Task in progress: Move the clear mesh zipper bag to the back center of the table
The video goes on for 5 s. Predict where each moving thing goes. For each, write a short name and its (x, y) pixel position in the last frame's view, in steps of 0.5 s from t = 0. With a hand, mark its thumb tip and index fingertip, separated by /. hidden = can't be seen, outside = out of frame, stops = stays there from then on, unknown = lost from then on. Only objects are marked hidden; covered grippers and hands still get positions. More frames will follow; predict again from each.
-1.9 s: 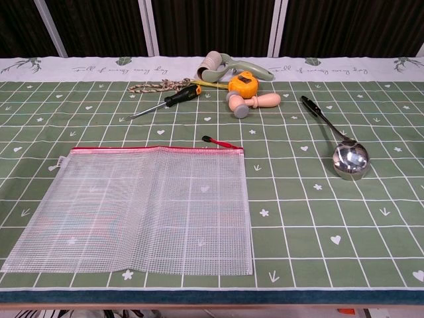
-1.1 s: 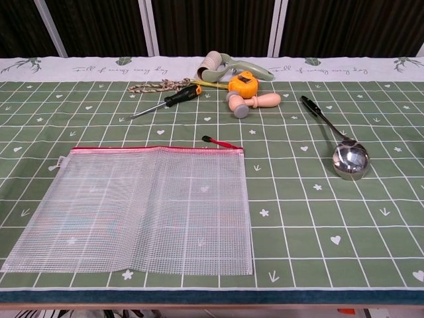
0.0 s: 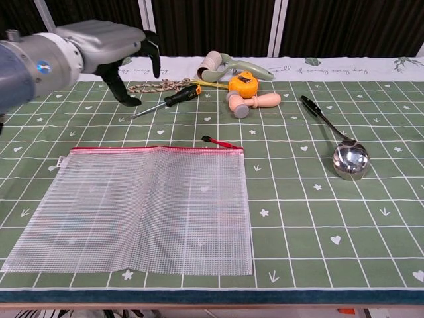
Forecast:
clear mesh zipper bag: (142, 211) (142, 211) (142, 211) (142, 212) (142, 212) (140, 212) (146, 207) (179, 182) (209, 163) (216, 155) (221, 149)
left robot hand: (138, 103)/(157, 75) (182, 127)/(195, 109) (202, 146)/(215, 133) (211, 148)/(220, 138) (209, 148)/(216, 140) (206, 143)/(212, 136) (218, 120)/(225, 113) (251, 65)/(259, 57) (276, 32)/(285, 24) (274, 17)/(284, 10) (274, 9)/(284, 1)

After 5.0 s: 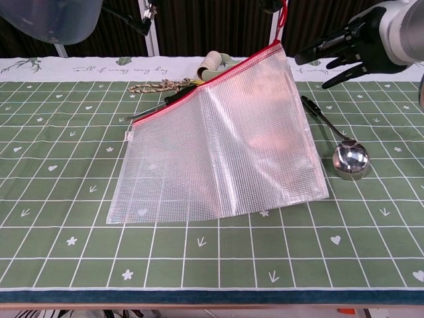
clear mesh zipper bag: (221, 149) (221, 146) (220, 146) (220, 145) (219, 143) (224, 138) (239, 131) (251, 126) (258, 116) (255, 96) (246, 79)
left robot hand: (274, 9)/(284, 1) (272, 5)/(282, 0) (270, 5)/(280, 0) (270, 3)/(280, 0) (268, 2)/(278, 0) (250, 7)/(260, 1) (227, 16)/(237, 8) (218, 24)/(228, 15) (212, 29)/(222, 19) (194, 26)/(204, 17) (166, 9)/(176, 5)
right robot hand: (297, 60)/(307, 48) (276, 58)/(288, 48) (268, 48)/(278, 48) (269, 44)/(277, 45) (270, 38)/(277, 41) (272, 28)/(279, 32) (275, 17)/(281, 21) (278, 8)/(284, 13) (285, 0)/(291, 5) (296, 0)/(302, 0) (307, 0)/(314, 0)

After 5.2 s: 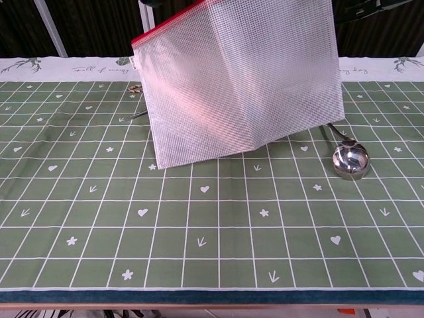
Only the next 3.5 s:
clear mesh zipper bag: (242, 72) (229, 54) (234, 38) (242, 27) (253, 43) (254, 88) (241, 110) (240, 111)
left robot hand: (154, 2)/(165, 0) outside outside outside outside outside (68, 9)/(86, 0) outside
right robot hand: (311, 0)/(318, 0) (318, 0)/(325, 0) (335, 0)/(341, 0) (346, 0)/(352, 0) (352, 0)/(358, 0) (351, 0)/(358, 0) outside outside

